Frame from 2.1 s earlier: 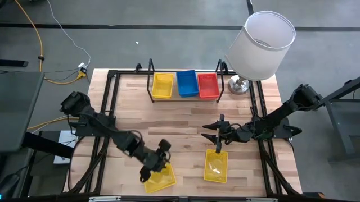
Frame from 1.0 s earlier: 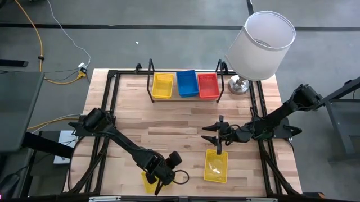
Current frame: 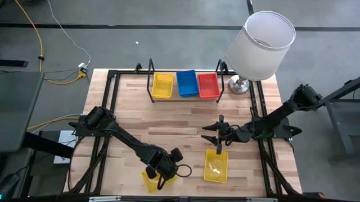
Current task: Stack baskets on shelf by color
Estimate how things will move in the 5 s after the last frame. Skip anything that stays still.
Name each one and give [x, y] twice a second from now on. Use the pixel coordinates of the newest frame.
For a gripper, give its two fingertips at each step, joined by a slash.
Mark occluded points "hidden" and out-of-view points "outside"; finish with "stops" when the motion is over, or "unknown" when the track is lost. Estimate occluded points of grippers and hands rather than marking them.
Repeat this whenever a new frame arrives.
yellow plastic basket: [159, 178] [163, 172] [165, 122] [164, 86] stops
robot's left gripper: [172, 165]/[169, 167] [173, 159]/[172, 160] [174, 101]/[174, 101] [160, 73]/[160, 73] [160, 72]/[160, 72] [163, 73]/[163, 74] [166, 70]/[165, 74] [172, 64]/[172, 65] [182, 68]/[182, 68] [176, 70]/[176, 70] [174, 71]/[174, 71]

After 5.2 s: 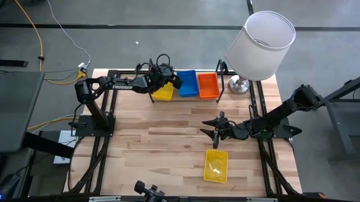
yellow plastic basket: [216, 166] [216, 166] [216, 166] [216, 166] [216, 166] [216, 166] [216, 166] [216, 166] [216, 166] [216, 166] [193, 145]
robot's left gripper: [174, 71]/[174, 71] [173, 93]/[173, 93] [165, 104]/[165, 104] [168, 101]/[168, 101] [173, 97]/[173, 97] [181, 122]/[181, 122] [167, 125]/[167, 125] [153, 125]/[153, 125] [152, 130]/[152, 130] [153, 119]/[153, 119] [146, 115]/[146, 115]
robot's right gripper: [200, 129]/[202, 123] [200, 129]/[202, 123] [200, 129]/[202, 123] [200, 129]/[202, 123] [200, 129]/[202, 123] [200, 130]/[201, 124] [200, 138]/[201, 132] [212, 149]/[214, 142] [214, 155]/[215, 148] [215, 155]/[216, 151] [194, 134]/[194, 134]

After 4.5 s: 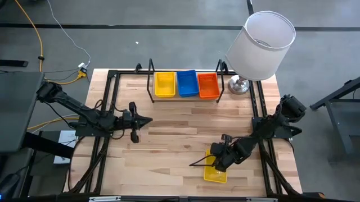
yellow plastic basket: [216, 166] [193, 145] [169, 107] [163, 90] [164, 84] stops
robot's left gripper: [153, 119]/[153, 119] [146, 115]/[146, 115] stops
robot's right gripper: [215, 155]/[216, 151] [194, 134]/[194, 134] [169, 86]/[169, 86] [162, 76]/[162, 76] [163, 71]/[163, 71] [163, 71]/[163, 71] [165, 72]/[165, 72] [165, 73]/[164, 71] [164, 71]/[164, 66] [185, 83]/[185, 80] [199, 107]/[199, 107]

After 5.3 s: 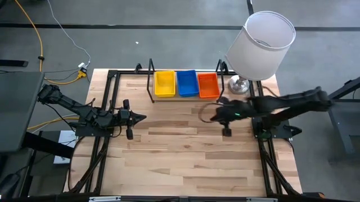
robot's right gripper: [209, 118]/[209, 118] [221, 124]/[221, 124] [228, 118]/[228, 118] stops

